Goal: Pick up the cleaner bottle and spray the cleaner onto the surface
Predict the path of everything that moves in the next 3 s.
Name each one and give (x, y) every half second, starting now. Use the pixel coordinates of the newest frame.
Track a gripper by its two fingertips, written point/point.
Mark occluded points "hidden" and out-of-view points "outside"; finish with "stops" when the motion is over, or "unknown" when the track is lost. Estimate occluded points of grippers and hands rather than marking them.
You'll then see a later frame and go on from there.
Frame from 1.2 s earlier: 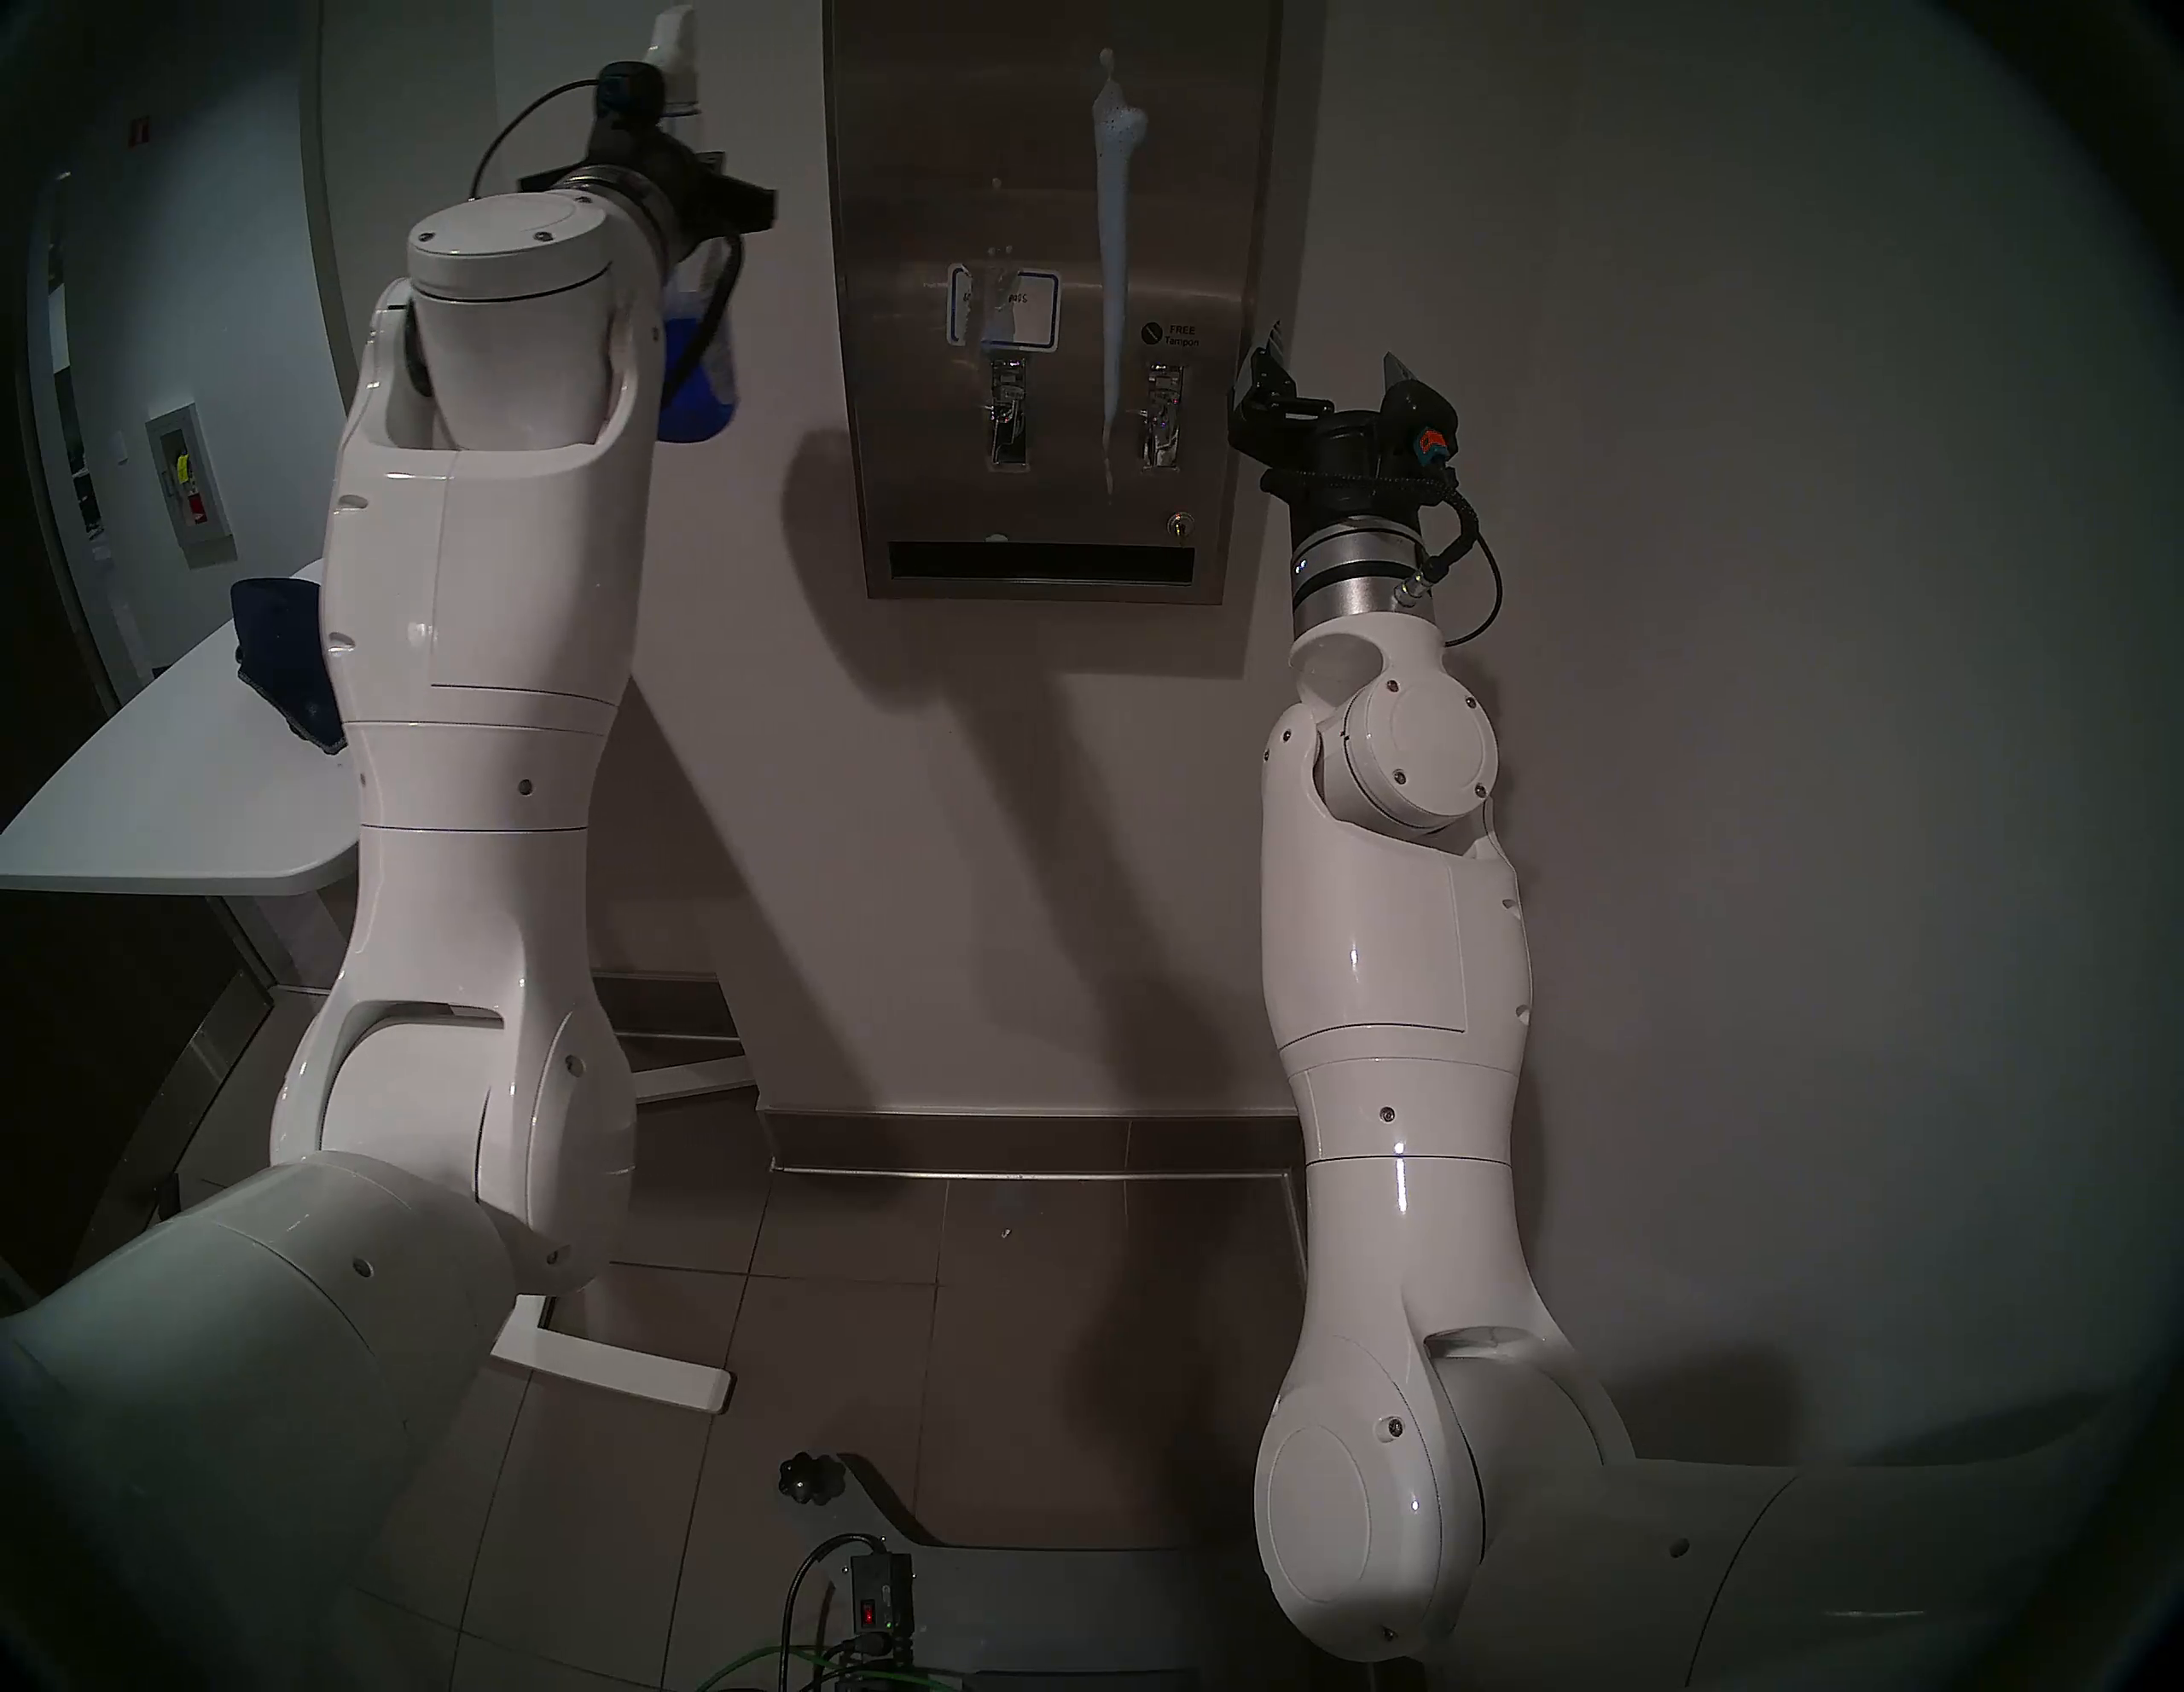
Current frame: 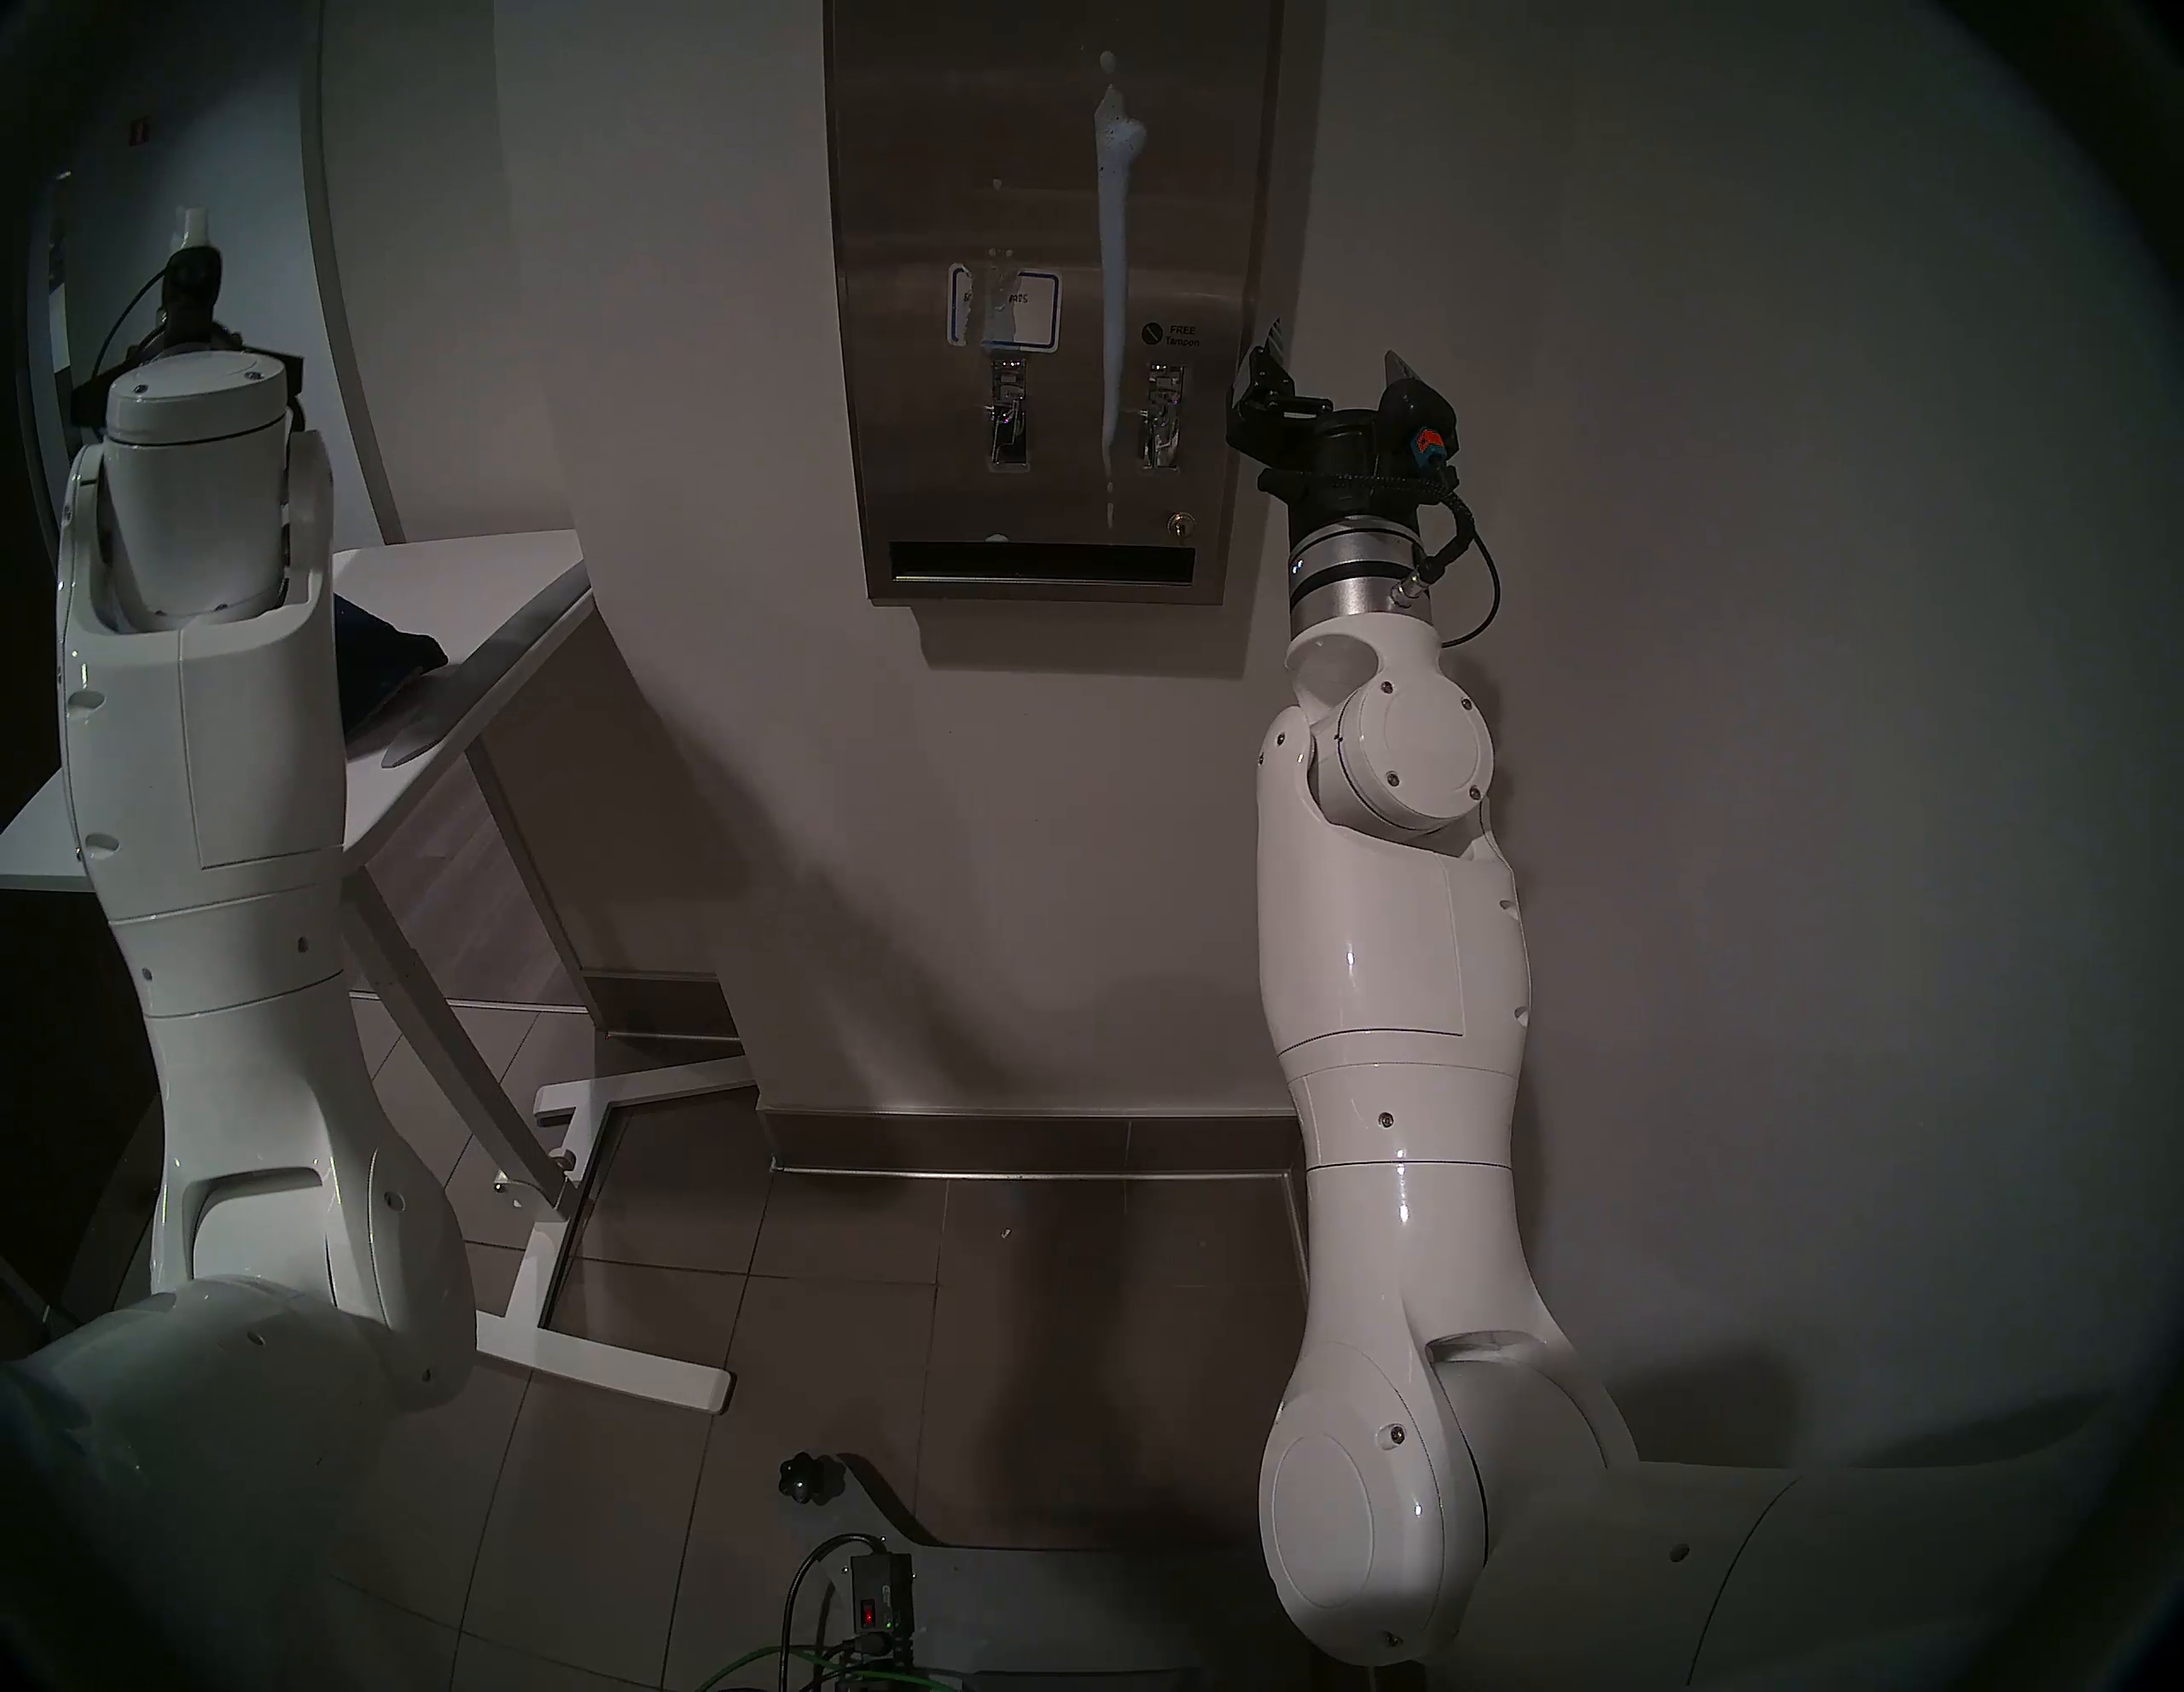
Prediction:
spray bottle with blue cleaner: (215, 430) (151, 527) (140, 600) hidden hidden hidden hidden
robot's left gripper: outside/(232, 367) outside outside/(160, 552) (172, 550)/(202, 537) (155, 536)/(219, 495) outside/(212, 401) outside/(317, 241)

